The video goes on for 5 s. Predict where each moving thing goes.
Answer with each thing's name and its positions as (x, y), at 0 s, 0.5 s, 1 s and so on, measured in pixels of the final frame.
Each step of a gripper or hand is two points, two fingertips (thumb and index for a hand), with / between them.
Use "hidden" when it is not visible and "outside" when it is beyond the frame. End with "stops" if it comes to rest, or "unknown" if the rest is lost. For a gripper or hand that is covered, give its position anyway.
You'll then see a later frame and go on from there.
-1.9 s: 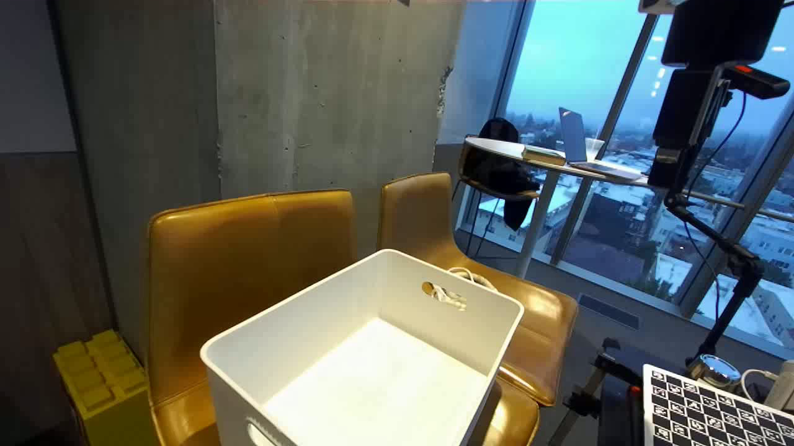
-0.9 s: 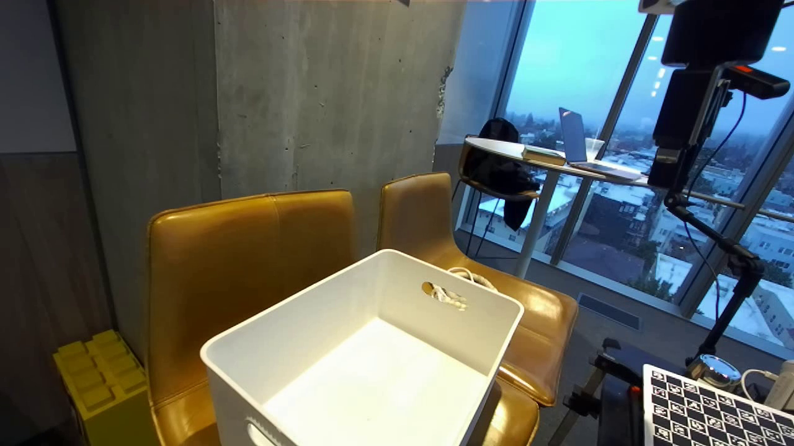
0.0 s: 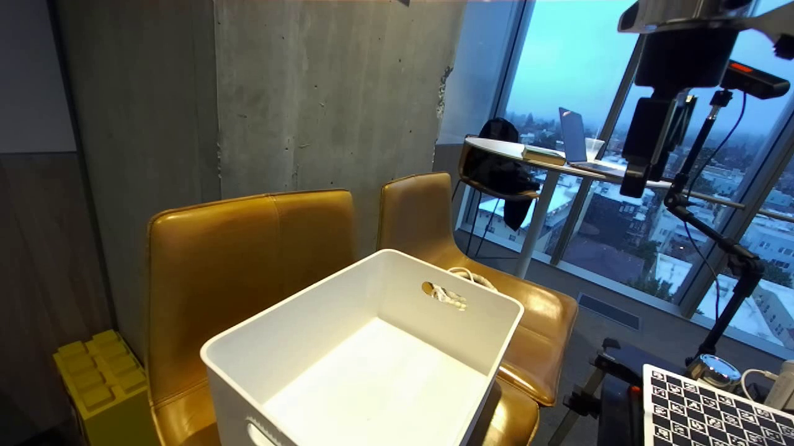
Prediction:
thick white rope: (444, 291) (444, 291) (444, 291) (444, 291) (444, 291) (444, 291) (444, 291) (444, 291) (445, 291) (447, 283) (445, 270)
human hand: outside outside outside (789, 278)/(771, 296) (787, 296)/(763, 317) (774, 288)/(745, 314) (773, 299)/(743, 325) (770, 309)/(741, 329) (775, 304)/(745, 324) (785, 295)/(763, 316) outside
gripper: (650, 179)/(631, 195) (613, 198)/(588, 212) (571, 216)/(547, 229) (525, 226)/(505, 241) (478, 233)/(462, 252) (447, 240)/(434, 261) (436, 247)/(423, 266) (435, 266)/(422, 285) (440, 274)/(432, 286) (457, 274)/(455, 276) (448, 245)/(446, 247)

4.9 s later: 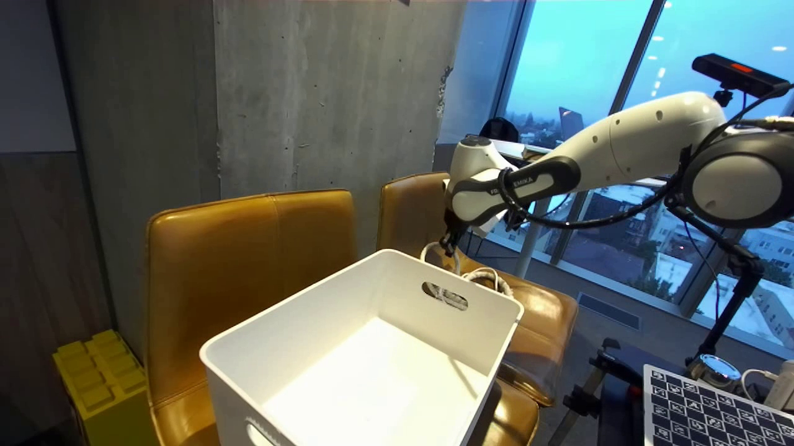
thick white rope: (444, 273) (445, 261) (450, 247) (477, 216) (503, 184) (553, 156) (619, 142) (485, 184) (426, 271) (386, 370) (383, 377)
gripper: (452, 254)/(450, 256) (445, 227)/(444, 229) (460, 222)/(458, 224) (470, 201)/(469, 202) (495, 142)/(494, 143) outside (635, 1)/outside (504, 116)/(502, 117) (457, 128)/(453, 130) (468, 157)/(453, 168) (524, 207)/(507, 225)

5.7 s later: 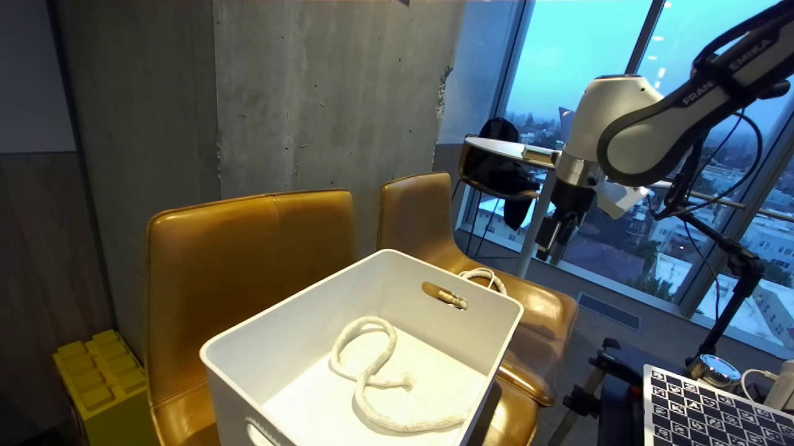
thick white rope with taped end: (475, 289) (475, 289) (475, 289) (475, 289) (475, 289) (475, 288) (475, 277) (475, 266) (466, 232) (462, 172) (506, 139)
thin white cord: (478, 294) (478, 294) (478, 294) (478, 294) (478, 294) (477, 293) (474, 288) (471, 284) (468, 273) (472, 253) (497, 235)
gripper: (560, 243)/(542, 258) (538, 250)/(519, 264) (516, 266)/(496, 280) (509, 278)/(490, 293) (513, 277)/(494, 292) (512, 286)/(500, 295) (509, 286)/(506, 288) (494, 261)/(492, 263) (474, 206)/(472, 208) (483, 118)/(480, 119) (537, 66)/(533, 68)

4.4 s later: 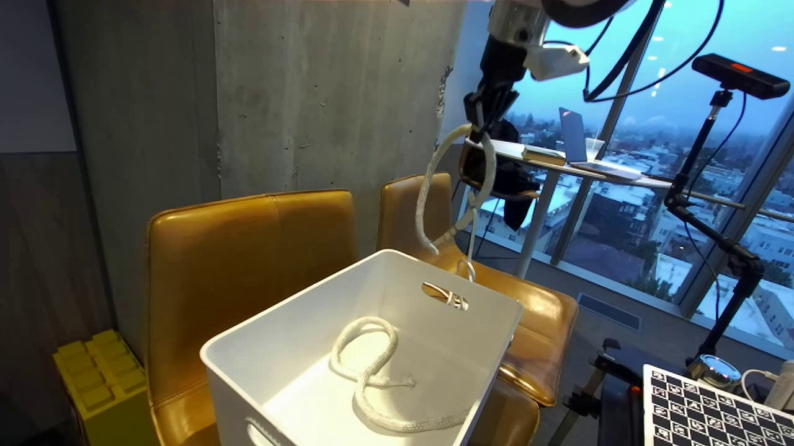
thick white rope with taped end: (454, 187) (496, 123) (546, 203) (530, 251) (514, 246) (491, 225) (455, 199) (446, 258) (438, 317) (430, 364) (430, 364)
thin white cord: (469, 263) (487, 221) (537, 289) (541, 315) (530, 334) stops
gripper: (478, 138)/(475, 139) (528, 56)/(524, 58) (557, 154)/(554, 157) (546, 208)/(544, 211) (528, 199)/(526, 202) (511, 182)/(508, 184) (477, 127)/(473, 130) (452, 125)/(447, 128) (459, 173)/(454, 177) (484, 196)/(462, 213) (514, 204)/(488, 223)

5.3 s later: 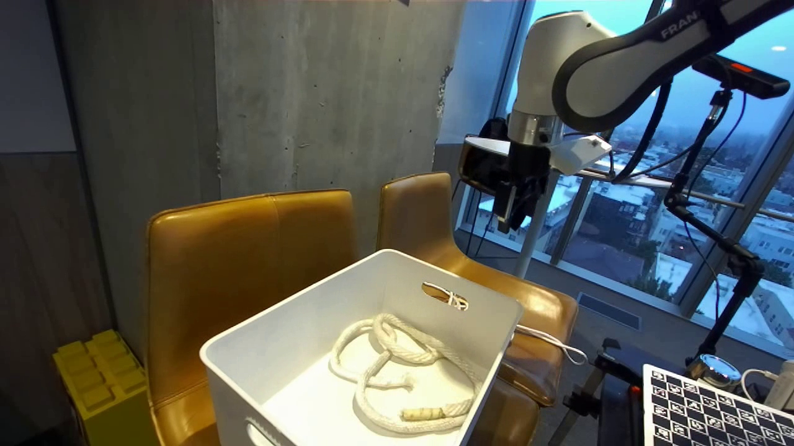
thin frayed white cord: (447, 299) (447, 299) (447, 299) (447, 299) (447, 299) (447, 299) (447, 299) (445, 292) (438, 257) (432, 219) (430, 199)
human hand: outside (789, 273)/(778, 293) (781, 287)/(761, 305) (773, 302)/(748, 318) (769, 314)/(746, 328) (770, 317)/(749, 329) (775, 314)/(756, 327) (790, 287)/(777, 306) outside outside outside
gripper: (527, 215)/(504, 230) (515, 218)/(492, 228) (484, 235)/(462, 247) (463, 258)/(443, 273) (457, 279)/(438, 295) (458, 292)/(444, 304) (459, 293)/(456, 296) (458, 290)/(456, 292) (446, 241)/(444, 243) (439, 204)/(437, 206) (437, 173)/(435, 174)

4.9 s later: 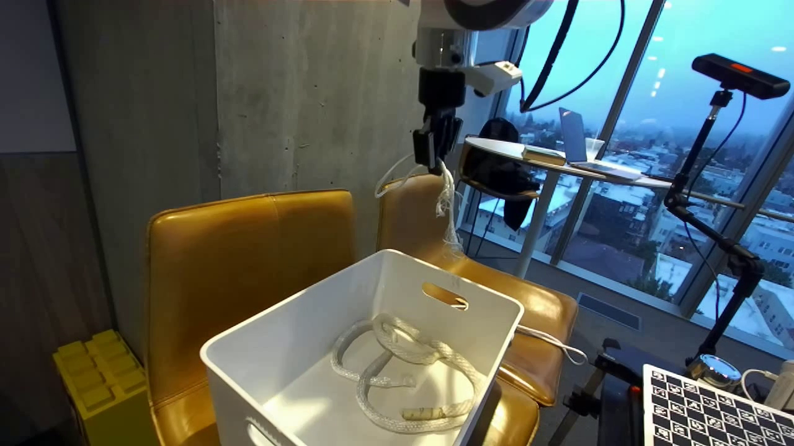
thin frayed white cord: (428, 196) (440, 221) (421, 309) (400, 402) (398, 408) (398, 408) (397, 408) stops
gripper: (437, 176)/(435, 177) (440, 184)/(439, 187) (491, 253)/(489, 276) (528, 239)/(526, 275) (541, 235)/(537, 261) (534, 253)/(528, 277) (495, 253)/(486, 275) (451, 268)/(440, 289) (431, 266)/(418, 284) (431, 290)/(418, 309) (428, 304)/(422, 313)

